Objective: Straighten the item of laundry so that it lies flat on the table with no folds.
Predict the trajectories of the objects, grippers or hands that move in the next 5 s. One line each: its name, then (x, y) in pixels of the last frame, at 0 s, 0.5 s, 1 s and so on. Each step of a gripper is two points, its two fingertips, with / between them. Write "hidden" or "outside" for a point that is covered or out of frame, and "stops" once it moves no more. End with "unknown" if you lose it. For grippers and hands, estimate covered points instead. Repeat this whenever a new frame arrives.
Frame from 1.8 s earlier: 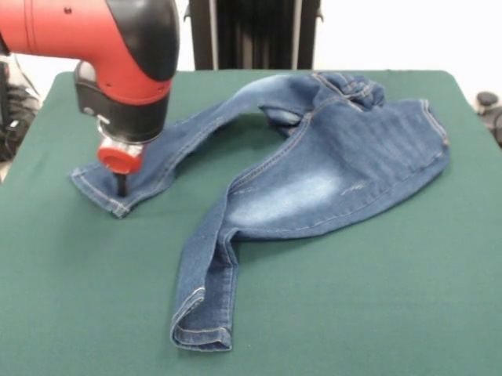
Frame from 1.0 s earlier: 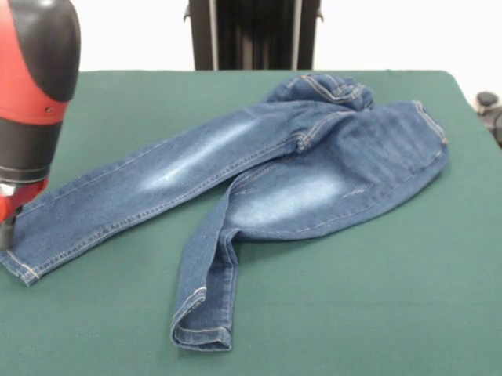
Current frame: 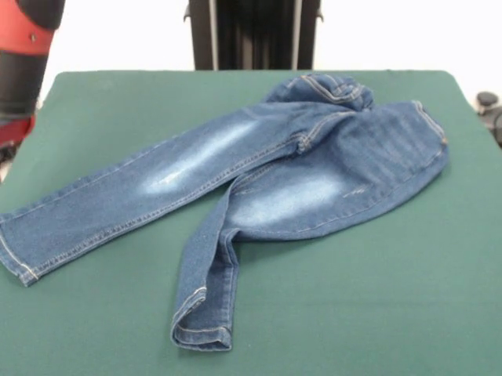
red two-finger gripper: (0, 201)/(0, 175) outside (37, 188)/(65, 166) (133, 215)/(149, 188) (182, 218)/(195, 188) (180, 211)/(195, 177) (175, 212)/(196, 177) (192, 251)/(222, 216) (203, 277)/(237, 246) (187, 271)/(224, 246) (166, 260)/(208, 235)

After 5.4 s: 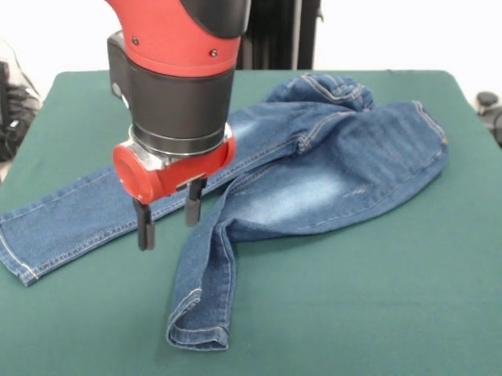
blue denim jeans: (251, 185) (251, 185) (251, 185) (251, 185) (251, 185) (251, 185) (252, 185) (251, 186) (249, 186) (246, 188) (239, 191)
red two-finger gripper: (147, 250)/(192, 226) (134, 254)/(182, 230) (131, 254)/(181, 231) (140, 258)/(191, 234) (153, 284)/(204, 261) (170, 307)/(217, 284) (185, 309)/(227, 288) (179, 299)/(220, 278) (158, 287)/(200, 266) (131, 282)/(174, 265) (94, 289)/(142, 274)

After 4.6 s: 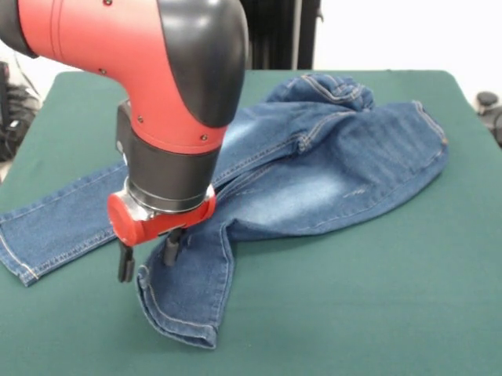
blue denim jeans: (246, 189) (238, 192) (230, 195) stops
red two-finger gripper: (125, 282)/(169, 265) (86, 291)/(135, 276) (64, 290)/(113, 276) (43, 284)/(94, 272) (14, 269)/(66, 258) (0, 237)/(33, 228) (0, 192)/(31, 186) (0, 193)/(64, 184) (57, 210)/(116, 196) (86, 222)/(142, 205) (97, 236)/(151, 217)

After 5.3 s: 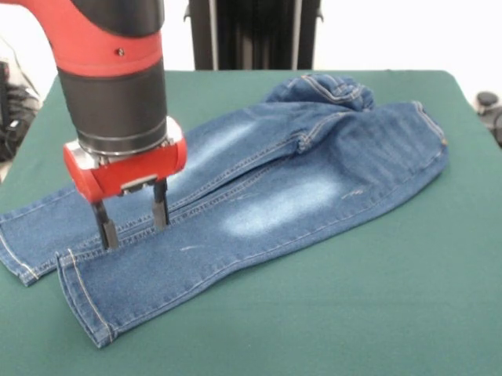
blue denim jeans: (227, 196) (227, 196) (227, 196) (227, 197) (227, 199) (228, 203) (229, 211) (230, 215) (230, 215) (229, 213) (226, 210)
red two-finger gripper: (111, 250)/(162, 230) (125, 266)/(171, 245) (139, 279)/(179, 257) (141, 284)/(181, 262) (140, 293)/(181, 270) (142, 314)/(184, 290) (150, 340)/(194, 316) (157, 352)/(201, 327) (161, 350)/(204, 325) (158, 338)/(198, 313) (147, 326)/(187, 301)

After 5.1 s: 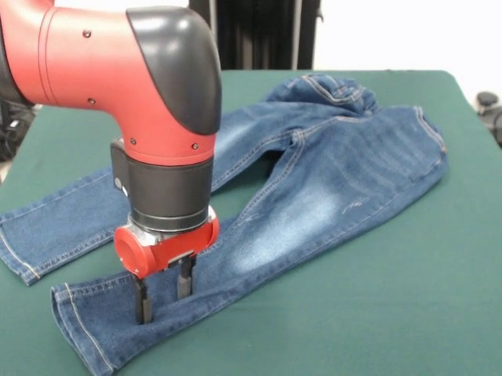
red two-finger gripper: (144, 324)/(184, 298) (138, 321)/(179, 296) (130, 316)/(171, 292) (119, 309)/(159, 288) (96, 296)/(138, 278) (91, 250)/(137, 231) (66, 193)/(126, 181) (60, 163)/(128, 153) (74, 149)/(142, 140) (104, 137)/(166, 128) (139, 94)/(193, 88)

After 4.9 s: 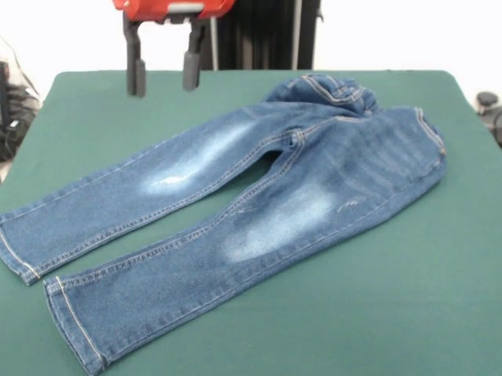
red two-finger gripper: (136, 96)/(191, 90) (164, 76)/(214, 74) (185, 81)/(232, 79) (216, 94)/(259, 90) (256, 92)/(294, 88) (266, 106)/(302, 102) (264, 114)/(298, 112) (283, 89)/(316, 87) (291, 69)/(325, 68) (281, 70)/(315, 70) (278, 72)/(311, 71)

